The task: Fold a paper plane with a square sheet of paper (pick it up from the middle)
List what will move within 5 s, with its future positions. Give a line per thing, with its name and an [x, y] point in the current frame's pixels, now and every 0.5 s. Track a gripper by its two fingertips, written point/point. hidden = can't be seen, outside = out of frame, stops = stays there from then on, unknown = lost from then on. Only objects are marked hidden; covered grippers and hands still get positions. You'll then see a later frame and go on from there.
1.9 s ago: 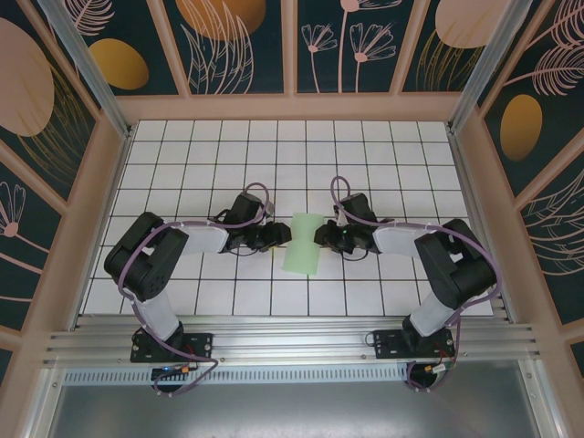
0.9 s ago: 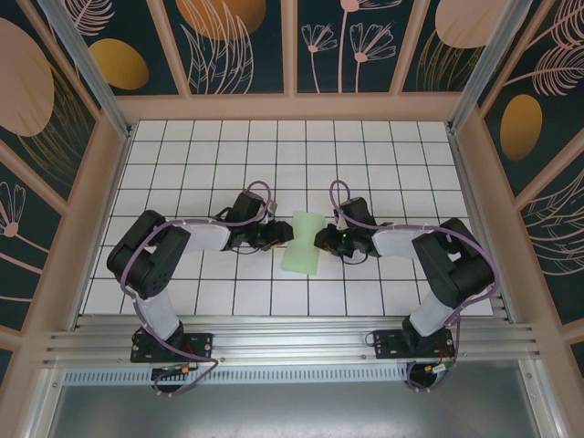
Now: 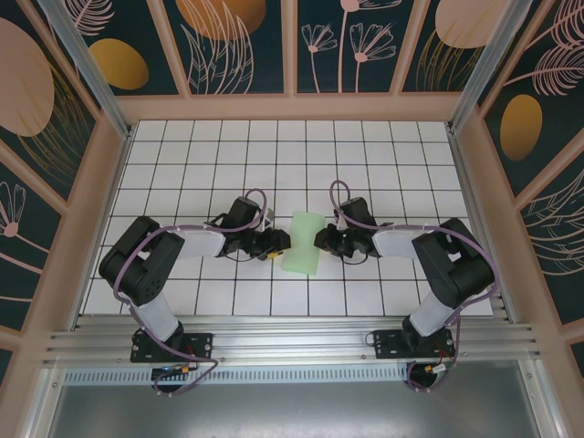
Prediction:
light green paper: [304, 243] [304, 242] [304, 242] [305, 242] [303, 241] [302, 240] [302, 239] [302, 238] [301, 236] [299, 233] [295, 224]
robot's left gripper: [282, 252]/[292, 247] [286, 253]/[295, 248] [293, 245]/[302, 240] [298, 238]/[304, 234] [298, 232]/[298, 232] [298, 231]/[299, 230] [299, 231]/[299, 230] [295, 232]/[301, 228] [271, 229]/[284, 222] [263, 231]/[270, 226] [263, 231]/[270, 226]
robot's right gripper: [316, 244]/[320, 246] [316, 244]/[320, 246] [316, 243]/[320, 246] [315, 242]/[321, 245] [304, 239]/[318, 241] [284, 265]/[301, 255] [287, 260]/[298, 253] [298, 255]/[298, 254] [304, 244]/[304, 244] [293, 229]/[293, 229] [298, 223]/[298, 223]

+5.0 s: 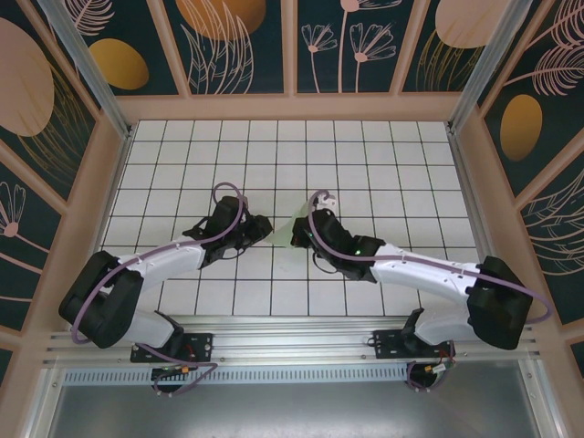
light green paper: [295, 224] [295, 236] stops
robot's left gripper: [263, 231]/[270, 226] [262, 230]/[269, 226] [271, 244]/[272, 244] [277, 254]/[277, 253] stops
robot's right gripper: [298, 223]/[299, 223] [289, 244]/[289, 244] [286, 249]/[287, 249] [287, 253]/[287, 253] [297, 253]/[297, 253] [303, 248]/[303, 248] stops

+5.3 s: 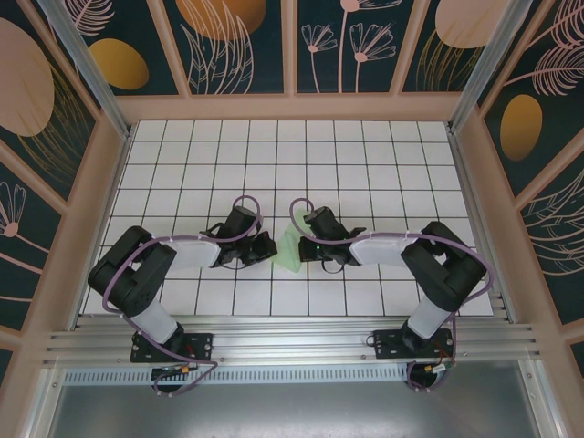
robot's left gripper: [275, 252]/[276, 251] [275, 253]/[276, 252] [273, 252]/[276, 251] [284, 217]/[287, 216] [294, 226]/[296, 224] [293, 232]/[295, 231] [290, 236]/[292, 235] stops
robot's right gripper: [303, 249]/[303, 249] [304, 249]/[304, 249] [303, 248]/[303, 248] [303, 248]/[303, 248] [303, 248]/[303, 248] [303, 248]/[303, 248] [302, 247]/[302, 247] [297, 235]/[307, 235] [290, 252]/[291, 252] [289, 257]/[290, 257] [292, 262]/[294, 263]

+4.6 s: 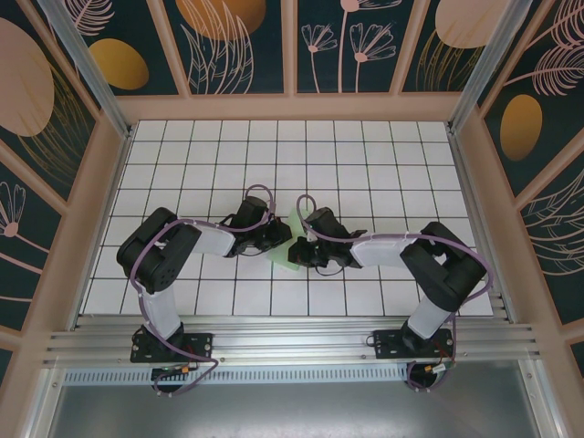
robot's left gripper: [290, 236]/[291, 235] [290, 237]/[291, 236] [290, 237]/[291, 236] [290, 237]/[291, 236] [290, 237]/[291, 236] [290, 237]/[291, 236] [290, 237]/[291, 236] [289, 237]/[292, 236] [273, 240]/[287, 233] [270, 249]/[283, 241] [275, 249]/[282, 244]
robot's right gripper: [289, 258]/[290, 258] [293, 263]/[295, 263] [293, 263]/[295, 264] [292, 263]/[294, 264] [296, 270]/[297, 271] [284, 256]/[285, 256] [298, 257]/[302, 258] [292, 248]/[302, 251] [303, 239]/[312, 242] [291, 261]/[292, 261] [290, 270]/[292, 270]

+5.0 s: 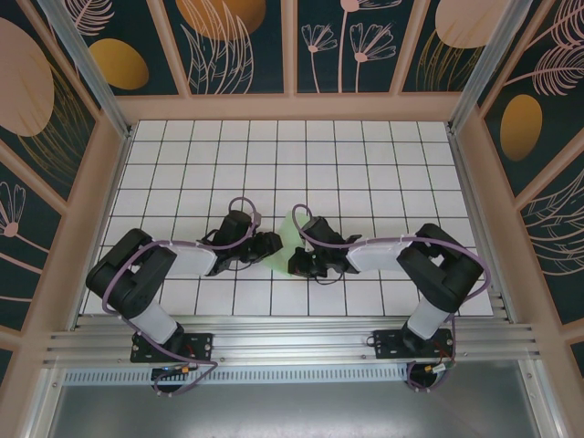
robot's left gripper: [275, 249]/[282, 244] [276, 247]/[283, 243] [282, 241]/[288, 238] [284, 234]/[291, 230] [283, 236]/[291, 231] [280, 235]/[290, 230] [281, 232]/[289, 228] [288, 232]/[295, 228] [291, 232]/[297, 228] [291, 237]/[297, 233] [291, 238]/[297, 234]
robot's right gripper: [290, 270]/[292, 271] [293, 263]/[295, 264] [297, 249]/[304, 251] [279, 258]/[295, 257] [280, 252]/[294, 249] [294, 248]/[297, 247] [298, 248]/[300, 248] [298, 249]/[301, 249] [299, 250]/[302, 251] [299, 250]/[302, 251] [300, 249]/[307, 250]

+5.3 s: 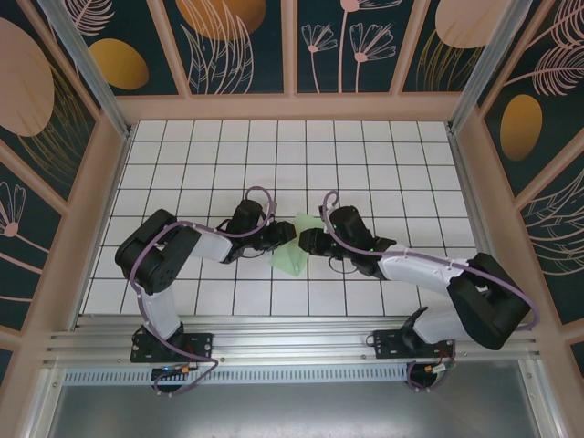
robot's right gripper: [299, 239]/[303, 240] [287, 261]/[288, 261] [294, 266]/[295, 267] [297, 269]/[299, 270] [298, 273]/[299, 274] [293, 261]/[294, 262] [294, 275]/[296, 276] [298, 278]/[301, 279] [286, 260]/[288, 261] [296, 273]/[299, 274] [298, 274]/[299, 274]

